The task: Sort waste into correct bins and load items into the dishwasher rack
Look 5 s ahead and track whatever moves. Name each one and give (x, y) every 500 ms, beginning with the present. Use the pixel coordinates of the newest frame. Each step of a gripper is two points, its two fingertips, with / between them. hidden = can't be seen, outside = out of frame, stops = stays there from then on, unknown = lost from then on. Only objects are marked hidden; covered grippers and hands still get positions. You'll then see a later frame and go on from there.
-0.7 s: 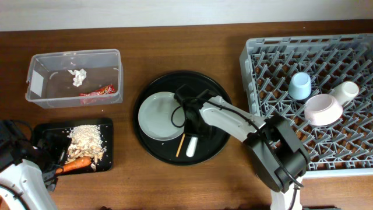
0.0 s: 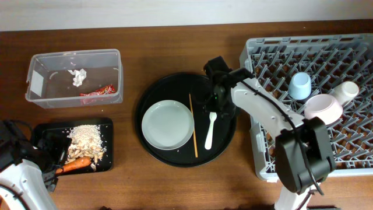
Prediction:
pale grey plate: (168, 125) (168, 126) (168, 127) (168, 127) (168, 127) (168, 127) (166, 129) (227, 71) (261, 62) (268, 70) (268, 73)
white plastic fork: (210, 130) (212, 124) (213, 118) hidden hidden hidden hidden hidden hidden hidden hidden
robot's right gripper: (208, 111)/(227, 113) (207, 116)/(217, 117) (214, 110)/(215, 110) (268, 64)/(269, 64) (199, 90)/(214, 87) (186, 126)/(195, 125) (191, 124)/(191, 124) (226, 83)/(226, 83) (336, 51)/(336, 51) (284, 51)/(289, 50) (197, 84)/(227, 80)

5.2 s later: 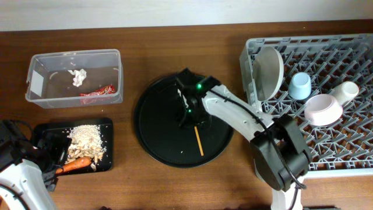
wooden chopstick: (195, 125) (195, 125) (211, 125) (273, 106) hidden hidden hidden hidden hidden hidden hidden
robot's left gripper: (58, 177)/(69, 145) (58, 177)/(69, 145) (58, 177)/(69, 145) (58, 177)/(69, 145) (57, 177)/(69, 145) (57, 177)/(69, 145) (57, 177)/(69, 145) (57, 177)/(69, 145) (56, 179)/(68, 147) (97, 124)/(125, 119) (92, 127)/(124, 128)
robot's right gripper: (181, 126)/(197, 120) (197, 130)/(197, 130) (197, 121)/(197, 121) (271, 115)/(271, 115) (255, 125)/(279, 126) (256, 155)/(287, 157) (257, 128)/(288, 116) (264, 127)/(294, 126) stops

